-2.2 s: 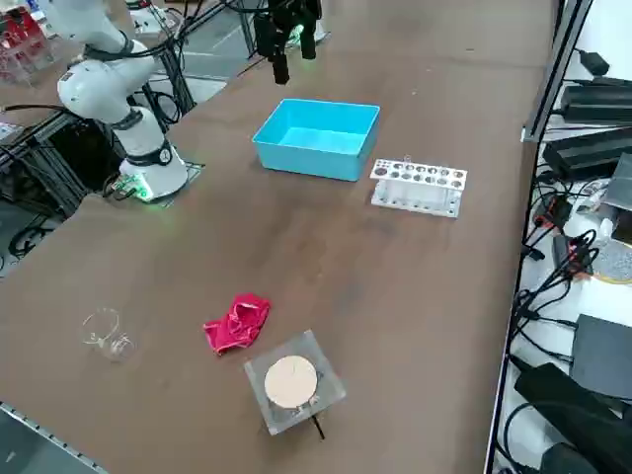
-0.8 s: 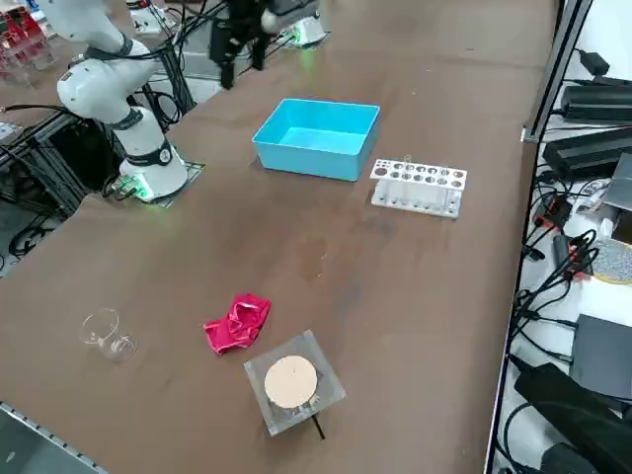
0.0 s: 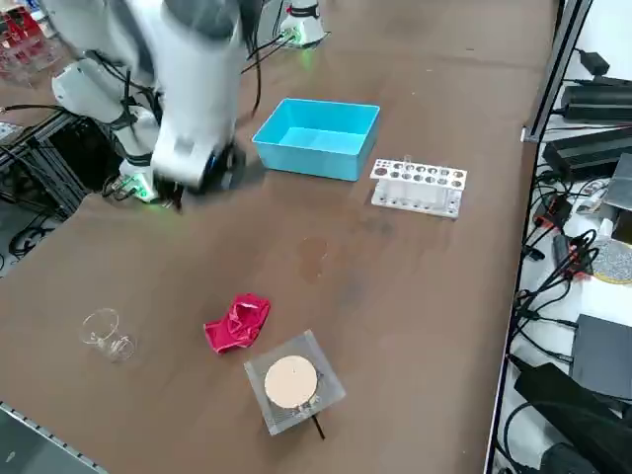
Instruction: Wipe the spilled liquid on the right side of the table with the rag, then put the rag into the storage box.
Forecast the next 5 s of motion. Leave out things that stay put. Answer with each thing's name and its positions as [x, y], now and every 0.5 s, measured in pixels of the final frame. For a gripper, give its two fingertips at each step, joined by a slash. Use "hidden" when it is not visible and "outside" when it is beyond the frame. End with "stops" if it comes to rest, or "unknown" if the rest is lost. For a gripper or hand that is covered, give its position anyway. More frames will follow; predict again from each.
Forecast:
pink rag: [238, 322] [238, 322] [238, 322] [238, 322] [238, 322] [238, 322] [239, 320] [242, 315] [245, 311] [270, 291] [302, 265]
gripper: [178, 206]/[223, 190] [176, 302]/[222, 292] [190, 311]/[235, 303] [210, 316]/[253, 308] [213, 321]/[254, 314] [221, 319]/[247, 315] [231, 317]/[235, 316] [232, 307]/[233, 307] [265, 262]/[265, 262] [329, 222]/[329, 222] [353, 194]/[353, 194]

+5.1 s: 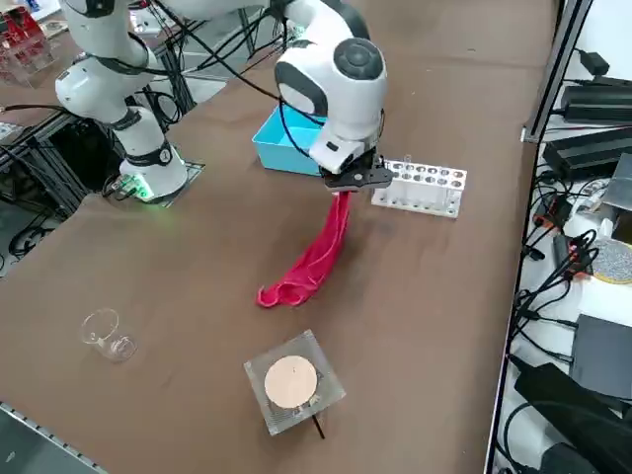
pink rag: [310, 259] [310, 232] [312, 214] [314, 199] [316, 185] [294, 223] [271, 262] [254, 293] [252, 298] [250, 304] [266, 288]
gripper: [348, 189]/[348, 189] [329, 161]/[330, 161] [324, 136]/[325, 136] [319, 112]/[319, 111] [310, 136]/[311, 135] [282, 210]/[282, 209] [231, 298]/[231, 298] [165, 365]/[166, 365] [154, 379]/[155, 379] [234, 298]/[234, 298] [297, 236]/[298, 236]

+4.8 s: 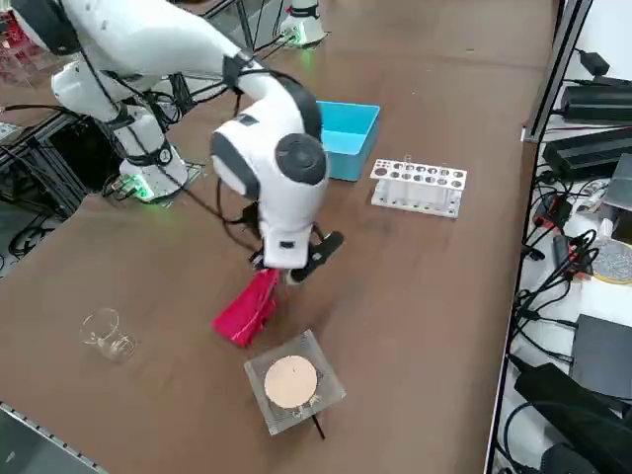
pink rag: [249, 307] [284, 269] [319, 231] [330, 207] [336, 182] [326, 148] [311, 110] [296, 73] [304, 76] [316, 96] [322, 125]
gripper: [274, 261]/[275, 260] [317, 211]/[317, 211] [356, 165]/[357, 165] [360, 140]/[360, 139] [349, 112]/[350, 111] [319, 91]/[320, 91] [285, 50]/[286, 49] outside outside [293, 8]/[305, 1] [286, 13]/outside

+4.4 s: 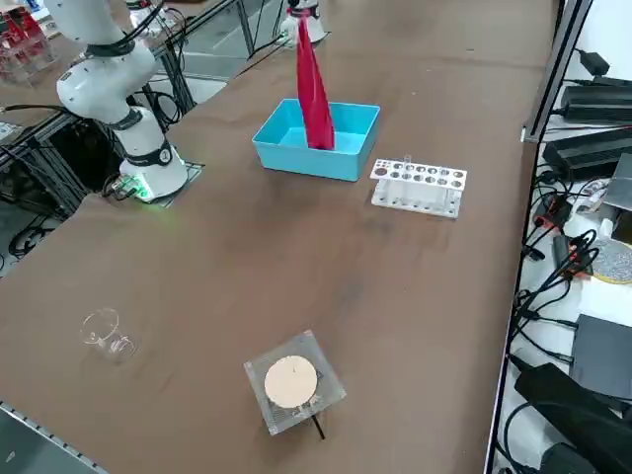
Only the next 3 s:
pink rag: [315, 89] [321, 118] [327, 146] stops
gripper: [295, 3]/outside [287, 11]/outside [287, 24]/[317, 12] [294, 55]/[322, 38] [300, 101]/[321, 77] [295, 99]/[310, 75] [290, 87]/[307, 66]

